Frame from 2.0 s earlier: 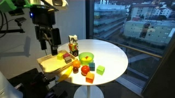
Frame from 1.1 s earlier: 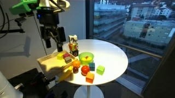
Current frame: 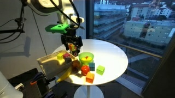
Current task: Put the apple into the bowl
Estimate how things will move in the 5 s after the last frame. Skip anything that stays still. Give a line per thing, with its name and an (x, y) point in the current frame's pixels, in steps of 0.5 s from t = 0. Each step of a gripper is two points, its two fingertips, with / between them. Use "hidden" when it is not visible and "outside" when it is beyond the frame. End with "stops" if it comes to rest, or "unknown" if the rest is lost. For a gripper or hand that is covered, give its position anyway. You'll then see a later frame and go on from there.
red apple: (85, 70) (85, 70) (85, 70) (85, 70) (85, 70) (85, 70) (85, 70) (85, 70) (86, 70) (85, 70) (84, 66)
black robot gripper: (67, 50)/(78, 53) (73, 54)/(84, 57) (77, 58)/(88, 62) (79, 62)/(90, 65) (79, 65)/(92, 68) (79, 66)/(91, 69) (78, 68)/(90, 71) (79, 70)/(91, 72) (81, 70)/(90, 72) (81, 69)/(89, 71) (80, 65)/(89, 67)

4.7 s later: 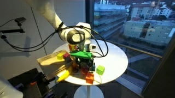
red apple: (84, 70) (84, 64) (83, 59) (83, 55) (82, 52) (83, 55) (85, 57) stops
black robot gripper: (80, 69)/(89, 71) (79, 63)/(88, 65) (79, 58)/(88, 60) (78, 55)/(87, 57) (78, 52)/(86, 53) (79, 54)/(88, 56) (79, 56)/(89, 58) (78, 56)/(88, 58) (77, 56)/(87, 58) (76, 55)/(85, 58) (70, 55)/(78, 59)

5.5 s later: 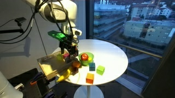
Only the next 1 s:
black robot gripper: (63, 53)/(70, 58) (58, 48)/(65, 52) (54, 44)/(61, 48)

